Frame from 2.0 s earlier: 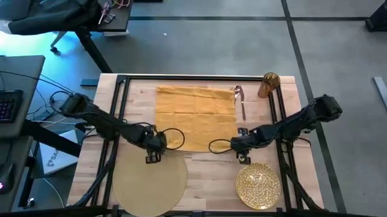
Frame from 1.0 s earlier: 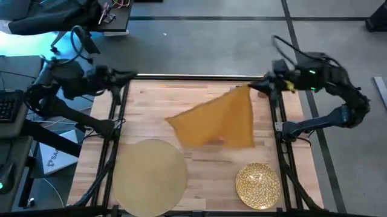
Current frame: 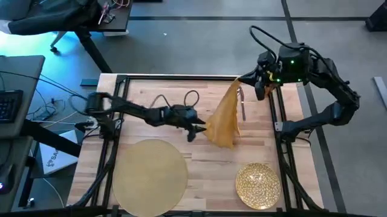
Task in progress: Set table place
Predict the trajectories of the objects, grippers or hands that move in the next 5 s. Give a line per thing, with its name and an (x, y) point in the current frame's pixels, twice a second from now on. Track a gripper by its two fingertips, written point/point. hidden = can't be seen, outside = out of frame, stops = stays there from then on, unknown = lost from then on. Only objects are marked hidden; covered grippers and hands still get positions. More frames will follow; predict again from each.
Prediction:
yellow cloth napkin: (224, 119) (224, 119) (224, 119) (224, 119) (224, 118) (224, 118) (217, 120) (203, 92) (196, 78) (194, 103) (195, 126)
left gripper: (206, 123)/(206, 129) (216, 108)/(217, 117) (219, 108)/(222, 118) (219, 117)/(221, 127) (219, 127)/(220, 136) (212, 131)/(212, 133) (186, 112)/(186, 114) (168, 68)/(168, 70) (162, 81)/(162, 83) (159, 123)/(159, 125) (156, 153)/(158, 155)
right gripper: (238, 78)/(239, 80) (239, 79)/(239, 81) (239, 80)/(239, 81) (239, 80)/(239, 81) (239, 80)/(239, 81) (239, 80)/(240, 81) (243, 91)/(244, 93) (235, 57)/(236, 59) (233, 81)/(233, 83) (236, 127)/(236, 129) (238, 158)/(238, 161)

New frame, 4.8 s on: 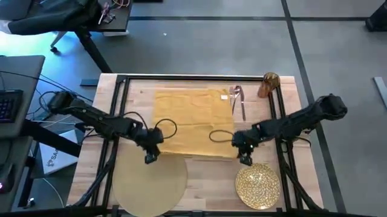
yellow cloth napkin: (194, 123) (195, 130) (196, 138) (197, 143) (197, 143) (198, 141) (200, 132) (201, 127) (201, 125) stops
left gripper: (157, 151)/(158, 152) (155, 157)/(156, 159) (153, 164)/(155, 165) (152, 169)/(153, 171) (152, 169)/(153, 171) (151, 167)/(153, 168) (152, 151)/(154, 152) (164, 123)/(166, 124) (164, 111)/(165, 113) (164, 114)/(170, 110) (166, 128)/(174, 122)
right gripper: (238, 155)/(238, 157) (238, 164)/(238, 167) (237, 173)/(238, 177) (237, 180)/(238, 186) (236, 182)/(238, 185) (239, 179)/(240, 180) (246, 158)/(246, 159) (240, 129)/(240, 131) (235, 113)/(236, 115) (230, 113)/(238, 117) (237, 126)/(243, 130)

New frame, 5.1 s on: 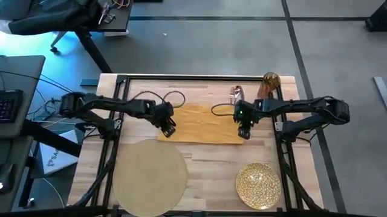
left gripper: (167, 130)/(175, 125) (170, 114)/(179, 111) (171, 102)/(180, 99) (177, 116)/(186, 110) (184, 131)/(189, 128) (184, 141)/(187, 141) (182, 151)/(186, 154) (180, 161)/(184, 166) (180, 164)/(184, 169) (181, 163)/(183, 165) (182, 159)/(183, 160)
right gripper: (238, 128)/(244, 133) (219, 139)/(225, 143) (202, 141)/(210, 146) (217, 129)/(225, 134) (230, 129)/(234, 132) (229, 139)/(232, 142) (229, 149)/(233, 154) (228, 159)/(233, 165) (228, 162)/(232, 170) (228, 162)/(231, 170) (225, 160)/(227, 166)

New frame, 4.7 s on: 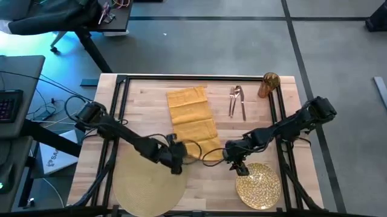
yellow cloth napkin: (195, 125) (194, 124) (193, 122) (198, 130) (198, 122) (198, 119) stops
left gripper: (181, 163)/(183, 163) (182, 156)/(184, 157) (182, 150)/(184, 151) (177, 154)/(179, 155) (178, 127)/(180, 127) (181, 113)/(183, 113) (181, 107)/(183, 108) (181, 107)/(183, 108) (175, 107)/(182, 105) (181, 114)/(184, 118) (183, 118)/(186, 121)
right gripper: (228, 162)/(230, 169) (223, 159)/(225, 164) (218, 157)/(219, 159) (219, 156)/(220, 158) (214, 112)/(215, 113) (212, 105)/(213, 107) (210, 104)/(211, 105) (209, 104)/(210, 105) (213, 98)/(219, 102) (217, 112)/(216, 118) (215, 117)/(214, 120)

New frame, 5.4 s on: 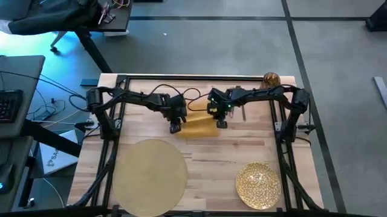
yellow cloth napkin: (197, 119) (193, 98) (194, 114) (195, 121) (195, 126) stops
left gripper: (182, 119)/(185, 122) (175, 103)/(180, 110) (175, 122)/(178, 132) (176, 127)/(178, 138) (174, 128)/(176, 139) (171, 128)/(175, 138) (166, 119)/(177, 114) (169, 122)/(177, 118) (174, 122)/(180, 121) stops
right gripper: (214, 116)/(213, 119) (211, 97)/(210, 101) (211, 116)/(211, 119) (212, 122)/(212, 125) (213, 125)/(215, 132) (216, 124)/(219, 133) (218, 112)/(221, 119) (218, 113)/(222, 120) (218, 114)/(222, 121) (212, 114)/(216, 119) (210, 116)/(212, 118)

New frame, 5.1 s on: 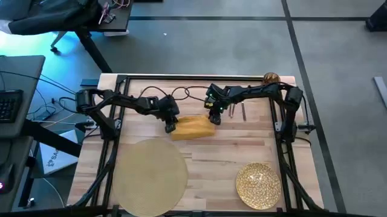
yellow cloth napkin: (193, 128) (192, 126) (195, 135) (194, 134) (193, 134) (192, 133) (191, 132) (178, 128) (163, 123) (152, 124) (152, 124)
left gripper: (175, 121)/(178, 121) (178, 116)/(180, 117) (176, 137)/(178, 139) (176, 139)/(178, 139) (177, 139)/(179, 138) (172, 137)/(179, 133) (178, 137)/(184, 129) (170, 131)/(178, 126) (157, 122)/(169, 122) (146, 124)/(157, 124) (146, 128)/(158, 122)
right gripper: (210, 116)/(211, 118) (209, 113)/(210, 115) (213, 128)/(214, 131) (213, 126)/(213, 128) (210, 124)/(211, 127) (207, 121)/(212, 125) (209, 112)/(218, 116) (213, 113)/(219, 113) (216, 117)/(220, 110) (211, 115)/(213, 108) (193, 145)/(195, 138)

